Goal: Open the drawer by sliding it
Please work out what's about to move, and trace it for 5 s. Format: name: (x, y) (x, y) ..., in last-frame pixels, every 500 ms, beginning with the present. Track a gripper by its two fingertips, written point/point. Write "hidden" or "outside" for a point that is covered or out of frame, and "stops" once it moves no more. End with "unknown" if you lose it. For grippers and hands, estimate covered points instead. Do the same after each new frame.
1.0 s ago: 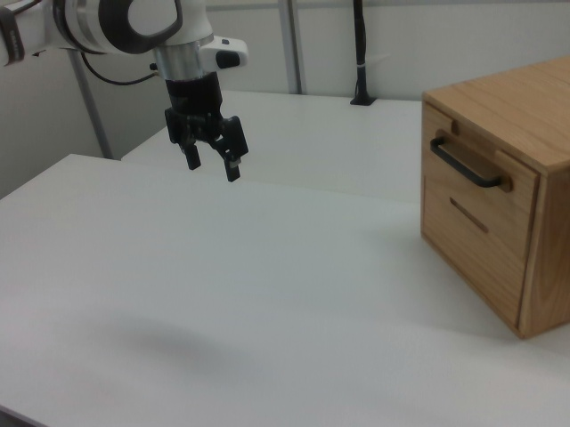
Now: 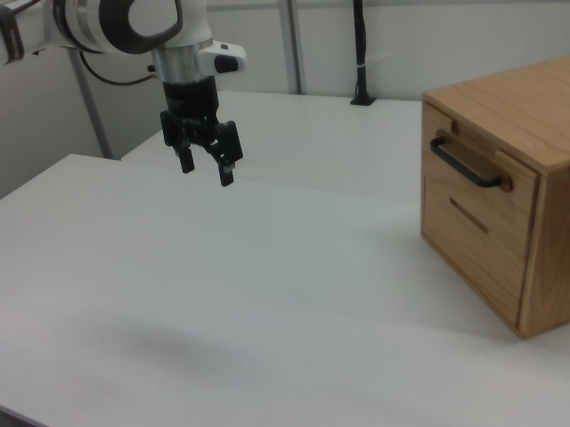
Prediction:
wooden drawer with black handle: (517, 174) (517, 174) (517, 174) (517, 174) (517, 174) (517, 174) (517, 174) (514, 175) (496, 181) (465, 192) (447, 199)
gripper: (228, 185)/(192, 173) (228, 185)/(192, 173) (251, 179)/(205, 174) (331, 136)/(282, 155) (422, 131)/(381, 162) (451, 146)/(420, 180) (458, 155)/(444, 172) (456, 156)/(449, 165) (439, 161)/(432, 170) (394, 177)/(386, 185) (338, 180)/(331, 186)

